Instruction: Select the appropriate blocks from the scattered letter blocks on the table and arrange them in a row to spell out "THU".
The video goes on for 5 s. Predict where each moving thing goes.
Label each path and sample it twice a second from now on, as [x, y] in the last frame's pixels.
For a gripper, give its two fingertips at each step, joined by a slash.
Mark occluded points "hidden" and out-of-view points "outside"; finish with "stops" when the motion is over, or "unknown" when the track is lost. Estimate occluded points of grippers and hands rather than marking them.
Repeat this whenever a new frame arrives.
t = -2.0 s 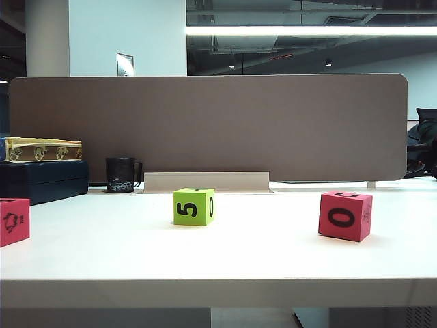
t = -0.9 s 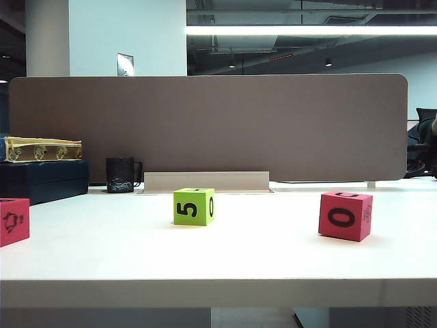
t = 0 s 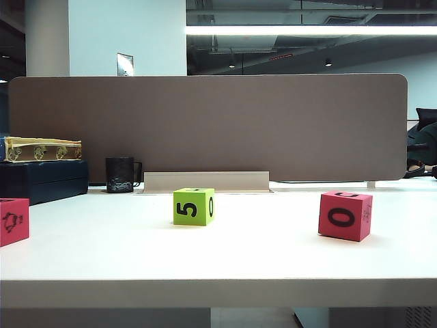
red letter block with T: [5, 221] [5, 221] [5, 221] [5, 221] [5, 221] [5, 221] [5, 221] [5, 221] [6, 221] [7, 221] [13, 211]
robot's left gripper: outside outside outside outside outside outside outside outside outside/[1, 173] [21, 195]/[23, 195] [38, 199]/[40, 199]
robot's right gripper: outside outside outside outside outside outside outside outside [255, 0]/[256, 1] [260, 5]/[261, 6] [263, 9]/[264, 10]

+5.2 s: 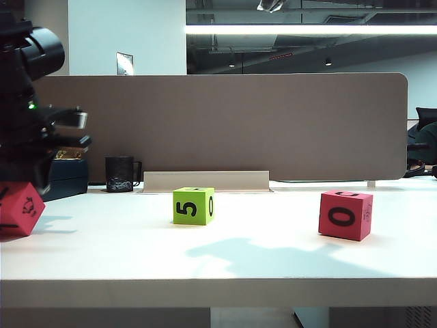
red letter block with T: [15, 208] [23, 214] [23, 214] [23, 214] [25, 213] [28, 210] [30, 205] [26, 211] [26, 211] [30, 210] [36, 204]
robot's left gripper: [43, 197]/[44, 197] [33, 145]/[34, 146] [0, 166]/[2, 165] [13, 187]/[15, 187] [15, 217]/[16, 217] [19, 206]/[21, 207] [22, 193]/[24, 193] [32, 167]/[34, 167] [13, 185]/[14, 185] [22, 201]/[23, 201] [24, 196]/[25, 196]
robot's right gripper: [263, 9]/[264, 10] [267, 11]/[268, 12] [260, 7]/[261, 8] outside outside outside outside outside outside stops

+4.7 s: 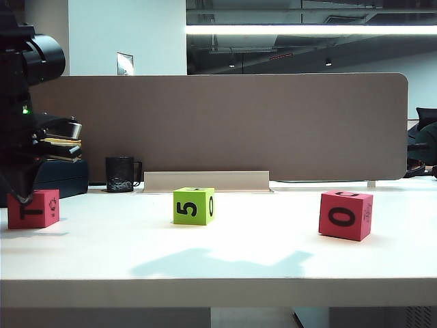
red letter block with T: [33, 208] [37, 201] [32, 208] [32, 208] [32, 208] [33, 208] [35, 208] [31, 205] [20, 188] [7, 188] [3, 199]
robot's left gripper: [26, 203]/[28, 203] [27, 193]/[28, 193] [44, 168]/[46, 168] [35, 159]/[41, 161] [16, 177]/[50, 187] [5, 199]/[51, 213] [15, 200]/[51, 209] [18, 200]/[49, 208] [6, 176]/[35, 181] outside outside
robot's right gripper: outside outside outside [230, 2]/[231, 3] stops

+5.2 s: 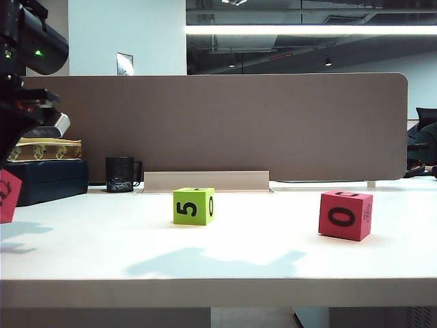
red letter block with T: [3, 195] [2, 220] [7, 224] [16, 223] [16, 223] [17, 222] [23, 218] [34, 215] [54, 210] [76, 208] [86, 205]
robot's left gripper: outside outside outside/[16, 215] [2, 189]/[53, 194] outside/[14, 128] outside outside/[1, 202] [9, 228]/[11, 228] [28, 208]/[29, 208] [54, 198]/[56, 198] [62, 211]/[64, 211]

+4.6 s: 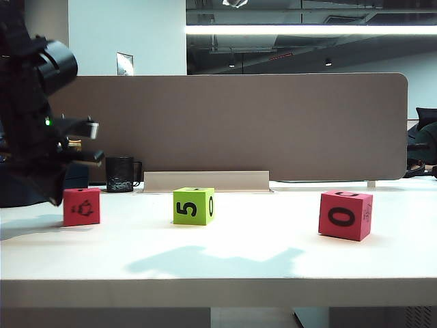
red letter block with T: [81, 207] [88, 204] [99, 202] [124, 204] [139, 205] [145, 207] stops
robot's left gripper: [58, 203]/[60, 203] [67, 205]/[68, 205] [84, 199]/[86, 199] [106, 201]/[108, 201] [124, 203]/[125, 203] [101, 184]/[102, 184] [87, 86]/[88, 86] [72, 13]/[73, 12] outside stops
robot's right gripper: [229, 4]/[230, 4] [230, 5]/[231, 5] [230, 5]/[231, 5] [230, 5]/[231, 5] [230, 5]/[231, 6] [233, 18]/[234, 19] [261, 121]/[262, 121] [222, 146]/[223, 146] [209, 171]/[231, 171] [212, 163]/[220, 163] [211, 180]/[212, 180]

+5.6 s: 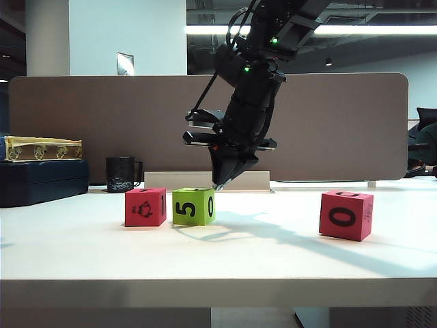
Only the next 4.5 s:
red letter block with T: [145, 207] [142, 208] [136, 209] stops
green letter block with H: [193, 207] [181, 209] [162, 213] [160, 214] [157, 214] [144, 213] [136, 214] stops
robot's right gripper: [213, 189]/[214, 189] [206, 198]/[206, 198] [184, 204]/[185, 204] [197, 187]/[198, 187] [184, 192]/[184, 192] [160, 196]/[161, 196] [165, 189]/[165, 189] [128, 170]/[129, 170] [104, 176]/[105, 176] [163, 195]/[165, 195]

